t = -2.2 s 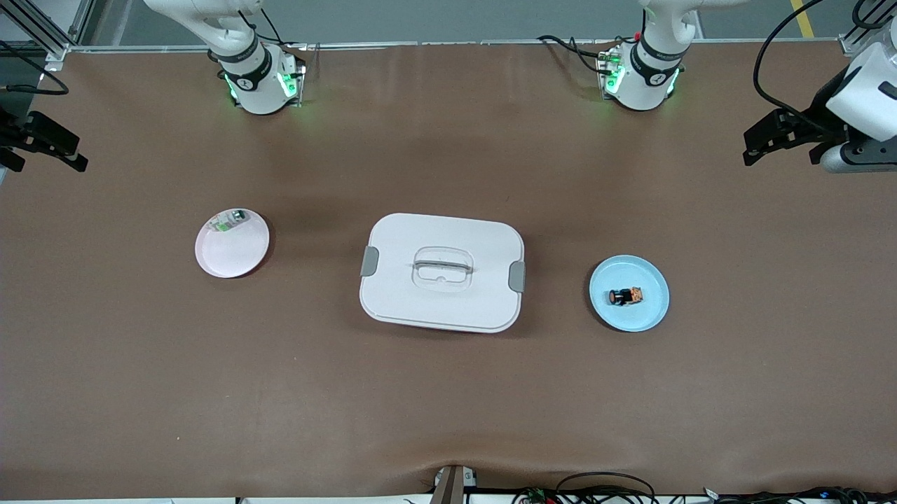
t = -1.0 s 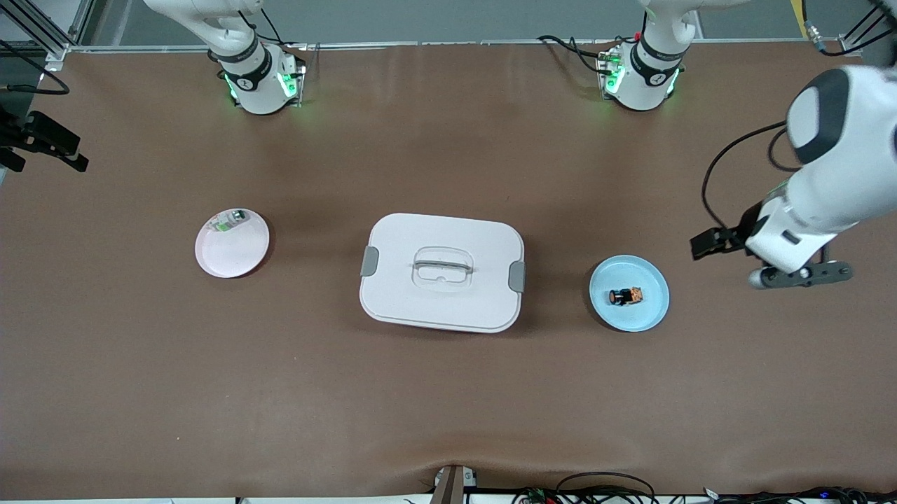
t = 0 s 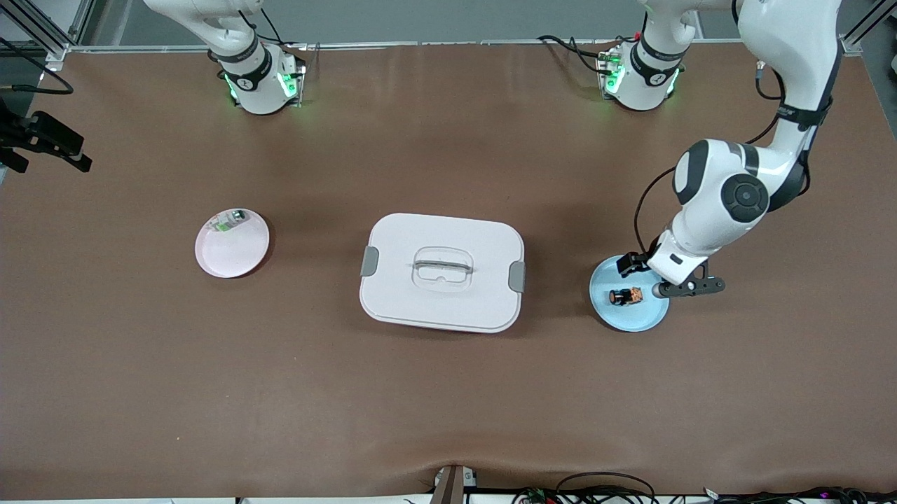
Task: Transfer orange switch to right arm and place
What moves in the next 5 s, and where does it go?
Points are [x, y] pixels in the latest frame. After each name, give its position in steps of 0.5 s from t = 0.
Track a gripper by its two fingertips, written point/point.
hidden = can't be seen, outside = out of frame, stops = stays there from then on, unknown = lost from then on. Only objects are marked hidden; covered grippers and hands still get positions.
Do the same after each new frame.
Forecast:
orange and black switch: [625, 295] [625, 295] [625, 295] [625, 295] [625, 296] [634, 286] [617, 264] [571, 242] [494, 209] [432, 190] [392, 181]
robot's left gripper: [625, 274]/[663, 270] [612, 283]/[649, 281] [611, 290]/[647, 289] [610, 301]/[644, 299] [614, 305]/[641, 303] [624, 299]/[653, 297] [624, 273]/[657, 269] [564, 252]/[593, 242] [480, 220]/[505, 202] [417, 209]/[437, 183] [379, 206]/[395, 177]
robot's right gripper: [29, 168]/[87, 167] [29, 168]/[87, 167] [29, 168]/[88, 167] [30, 168]/[88, 167] [30, 168]/[88, 167] [29, 168]/[88, 167] [57, 176]/[115, 172] [90, 185]/[148, 177] [199, 168]/[248, 168] [299, 169]/[342, 167] [328, 167]/[363, 164]

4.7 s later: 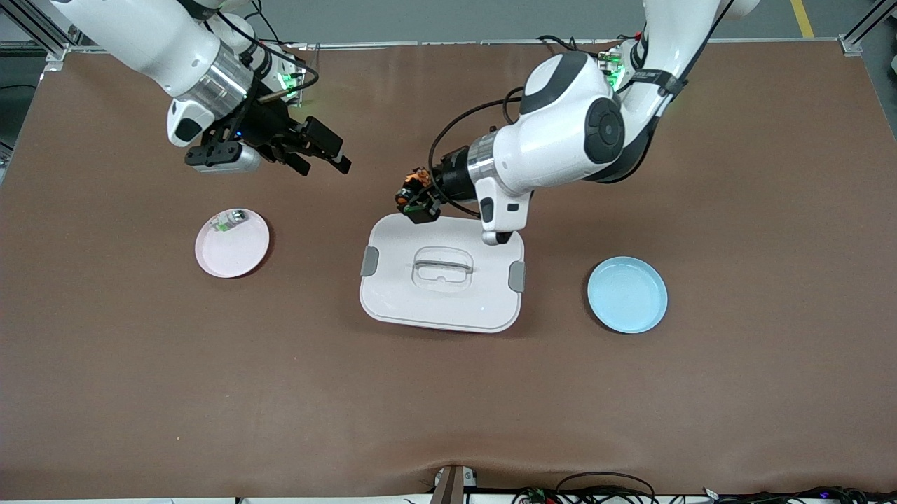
orange and black switch: [412, 186] [380, 178] [374, 175] [374, 175] [374, 175] [374, 175] [372, 176] [347, 182] [288, 198] [224, 220] [195, 236]
robot's left gripper: [401, 208]/[420, 181] [371, 200]/[386, 171] [367, 197]/[383, 167] [366, 196]/[381, 167] [364, 196]/[380, 167] [365, 197]/[381, 167] [368, 207]/[392, 169] [463, 270]/[486, 234] [598, 320]/[626, 286] [688, 305]/[727, 276] [744, 246]/[796, 226]
robot's right gripper: [310, 171]/[348, 169] [337, 164]/[373, 160] [351, 169]/[387, 166] [361, 170]/[398, 168] [379, 172]/[398, 170] [381, 173]/[394, 172] [380, 177]/[393, 176] [363, 167]/[377, 164] [280, 186]/[294, 178] [202, 214]/[213, 202] [183, 243]/[192, 231]

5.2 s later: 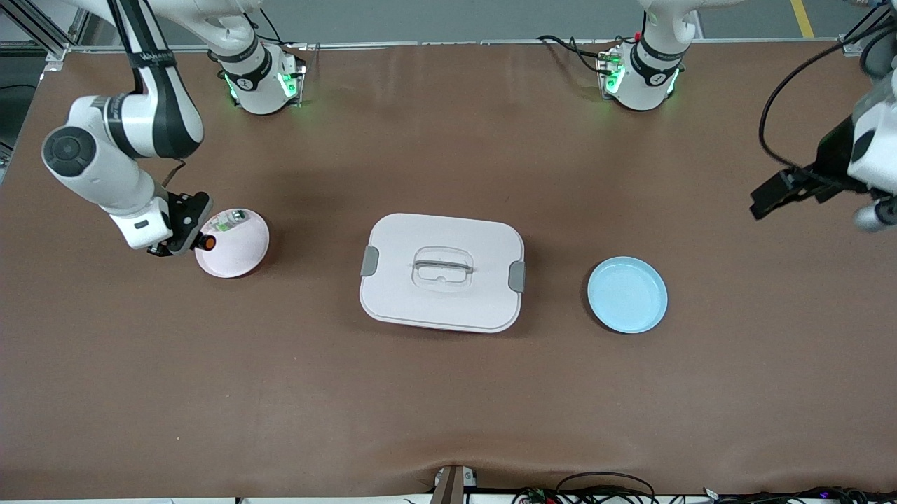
orange and black switch: [200, 241] [210, 250] [226, 249] [233, 246] stops
robot's left gripper: [757, 215]/[814, 199] [791, 174]/[856, 167] [794, 174]/[858, 167] [769, 159]/[832, 155] [755, 155]/[817, 150] [748, 158]/[809, 153] [752, 160]/[812, 156] stops
robot's right gripper: [188, 246]/[196, 234] [198, 258]/[204, 246] [214, 255]/[220, 243] [222, 249]/[227, 238] [225, 251]/[230, 240] [222, 257]/[230, 237] [193, 263]/[207, 228] [162, 265]/[190, 233] [142, 252]/[186, 240] [148, 235]/[191, 236] [113, 222]/[160, 224]

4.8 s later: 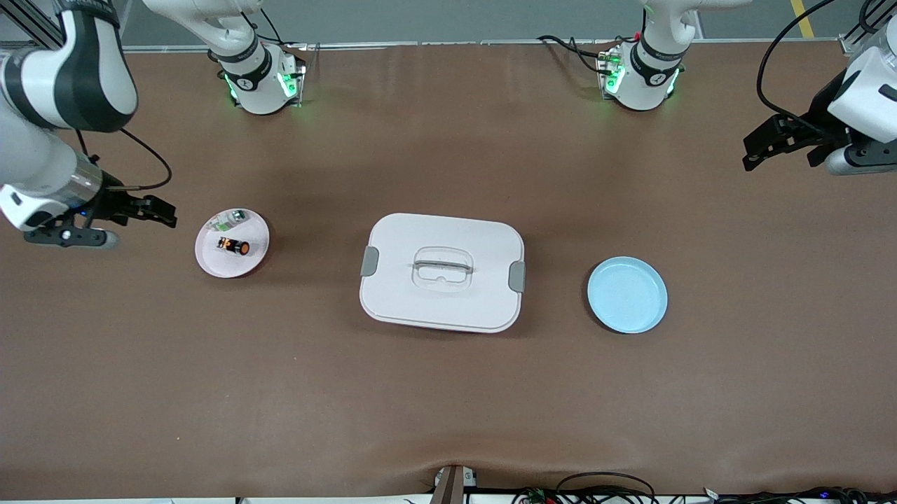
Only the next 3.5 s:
robot's right gripper: [129, 221]/[173, 223] [80, 219]/[132, 221] [56, 232]/[112, 234] [43, 236]/[99, 239] [23, 211]/[80, 216] [16, 188]/[75, 193] [6, 181]/[64, 187] [5, 172]/[64, 177]

